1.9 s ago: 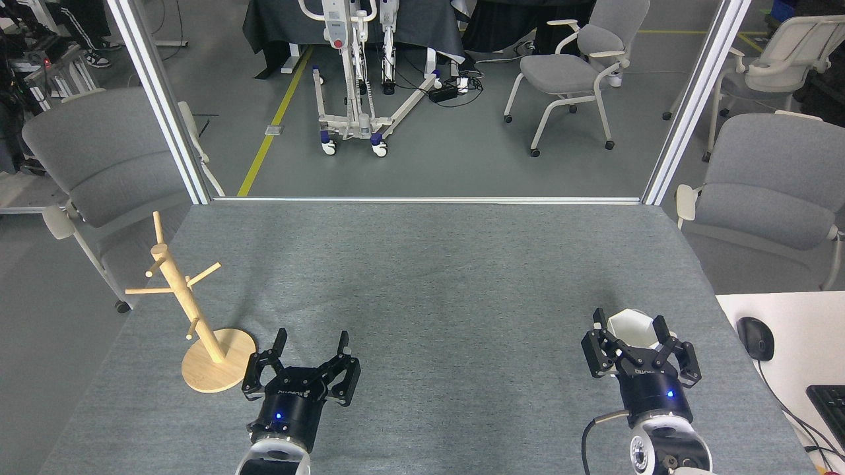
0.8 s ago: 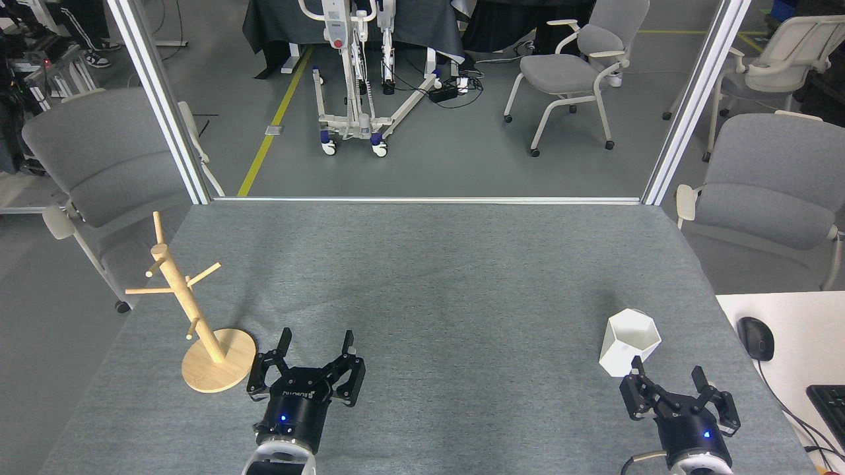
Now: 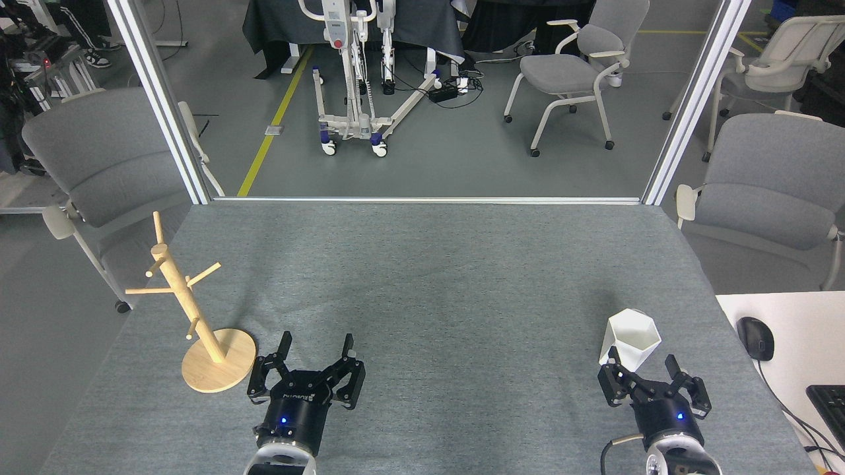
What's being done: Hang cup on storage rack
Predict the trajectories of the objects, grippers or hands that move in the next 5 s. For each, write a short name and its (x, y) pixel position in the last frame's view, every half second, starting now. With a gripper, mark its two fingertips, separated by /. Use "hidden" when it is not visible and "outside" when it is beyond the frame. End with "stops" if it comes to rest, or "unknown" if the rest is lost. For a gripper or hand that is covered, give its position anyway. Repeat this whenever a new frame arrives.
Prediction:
white hexagonal cup: (630, 342) (630, 342) (630, 342) (630, 342) (627, 338) (634, 286) (595, 238) (527, 247) (495, 272) (490, 289) (486, 294)
robot's left gripper: (282, 330)/(339, 330) (284, 331)/(341, 332) (286, 337)/(342, 337) (286, 338)/(342, 338) (285, 338)/(342, 338) (287, 340)/(343, 340) (379, 337)/(433, 363) (462, 280)/(507, 321) (467, 264)/(511, 306) (497, 285)/(497, 285) (492, 291)/(492, 291)
robot's right gripper: (664, 360)/(612, 355) (660, 349)/(609, 344) (654, 339)/(604, 333) (652, 336)/(603, 329) (631, 324)/(614, 322) (642, 274)/(629, 273) (594, 218)/(580, 216) (526, 236)/(510, 232) (501, 258)/(485, 255) (491, 279)/(475, 274) (506, 294)/(451, 277)

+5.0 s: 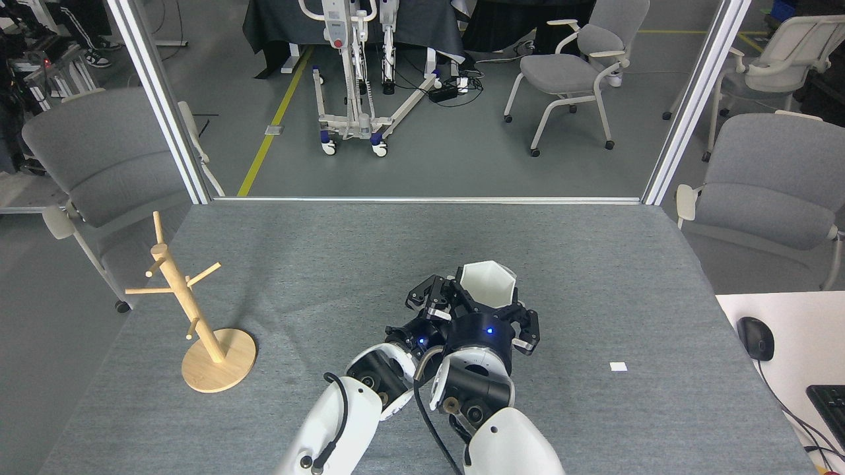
white hexagonal cup: (486, 294) (479, 295) (442, 313) (346, 370) (187, 416) (72, 361) (62, 313) (115, 308) (130, 316) (141, 324) (165, 308)
robot's left gripper: (492, 291)/(492, 291) (487, 296)/(487, 296) (480, 328)/(480, 328) (365, 359)/(365, 359) (200, 419)/(200, 419) (60, 345)/(60, 345) (65, 299)/(65, 299) (110, 298)/(110, 298) (126, 309)/(126, 309) (103, 319)/(168, 331) (150, 339)/(210, 349)
robot's right gripper: (506, 293)/(451, 277) (499, 288)/(441, 270) (547, 217)/(485, 198) (683, 259)/(627, 255) (692, 334)/(636, 333) (684, 344)/(628, 341) (684, 341)/(628, 338) (685, 340)/(628, 338) (685, 341)/(628, 338) (684, 342)/(627, 339) (680, 346)/(625, 343)

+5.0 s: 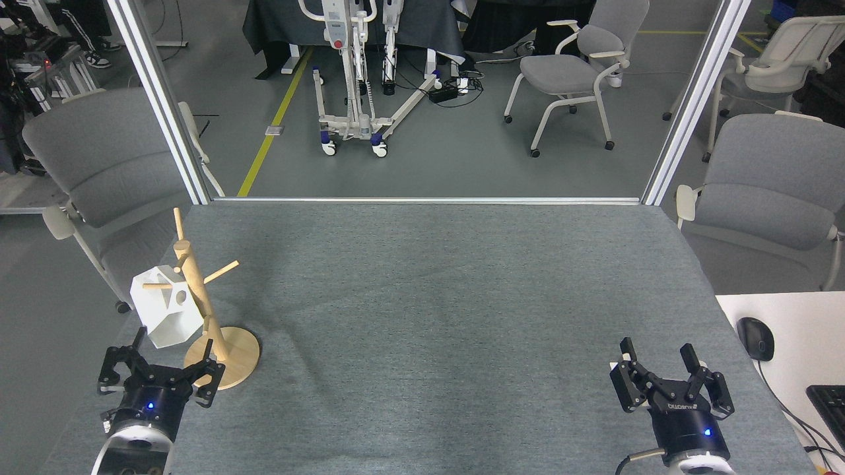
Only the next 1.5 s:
white hexagonal cup: (166, 306) (154, 321) stops
robot's left gripper: (143, 333)/(204, 343) (174, 366)/(230, 373) (279, 326)/(331, 332) (310, 277)/(365, 284)
robot's right gripper: (681, 347)/(625, 344) (656, 325)/(603, 324) (630, 324)/(577, 324) (631, 325)/(578, 325)

